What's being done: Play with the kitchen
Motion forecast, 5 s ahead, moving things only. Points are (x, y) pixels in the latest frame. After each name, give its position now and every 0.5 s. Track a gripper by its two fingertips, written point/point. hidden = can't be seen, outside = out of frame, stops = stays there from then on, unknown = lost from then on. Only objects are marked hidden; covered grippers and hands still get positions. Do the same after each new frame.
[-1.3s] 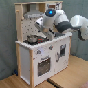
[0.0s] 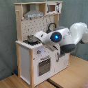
gripper: (39, 40)/(46, 46) (41, 45)/(48, 50) (43, 50)/(51, 54) (46, 57)/(54, 59) (49, 62)/(57, 63) (51, 65)/(58, 64) (53, 65)/(59, 63) (55, 64)/(61, 62) (56, 62)/(62, 60) (58, 60)/(64, 58) (60, 58)/(65, 57)

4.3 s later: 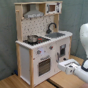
gripper: (58, 61)/(63, 59) (59, 58)/(65, 57) (60, 56)/(66, 55) (60, 52)/(65, 53) (58, 50)/(63, 52) (56, 50)/(60, 53) (53, 49)/(57, 53) (54, 50)/(57, 54) (55, 51)/(58, 56) (56, 52)/(58, 57) (57, 53)/(58, 58)

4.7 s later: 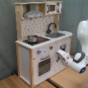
white oven door with window: (44, 67) (44, 67) (44, 67) (44, 67) (44, 67) (44, 67) (44, 67) (44, 67) (45, 68) (46, 69) (47, 69)
gripper: (57, 52)/(58, 58) (57, 53)/(58, 59) (57, 52)/(57, 59) (56, 52)/(55, 58) (54, 53)/(53, 60) (52, 54)/(51, 61) (49, 54)/(48, 61) (46, 55)/(46, 62) (46, 59)/(46, 59) (48, 58)/(48, 58) (49, 59)/(49, 59)

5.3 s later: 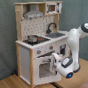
white oven door with window: (48, 70) (48, 71) (49, 71) stops
gripper: (49, 60)/(49, 60) (51, 60)/(51, 60) (53, 61)/(53, 61) (53, 62)/(53, 62) (54, 61)/(54, 61) (56, 57)/(55, 64) (56, 55)/(55, 63) (56, 54)/(56, 61) (57, 52)/(57, 60) (57, 51)/(59, 59) (58, 50)/(60, 58)

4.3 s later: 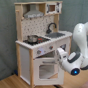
gripper: (57, 52)/(58, 59) (58, 51)/(60, 58) (59, 50)/(62, 57) (61, 50)/(64, 56) (62, 49)/(66, 56) (64, 50)/(68, 56) (65, 50)/(70, 56) (67, 50)/(72, 56) (69, 51)/(74, 56) (70, 52)/(76, 56) (72, 54)/(78, 57)

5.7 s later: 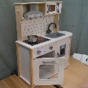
gripper: (74, 56)/(80, 58) (75, 57)/(81, 59) (75, 58)/(82, 60) (76, 60)/(82, 60) (76, 61)/(83, 61) (76, 62)/(83, 62) (76, 62)/(82, 62) (75, 63)/(82, 62) (74, 63)/(81, 62) (74, 63)/(80, 61) (73, 63)/(79, 61)

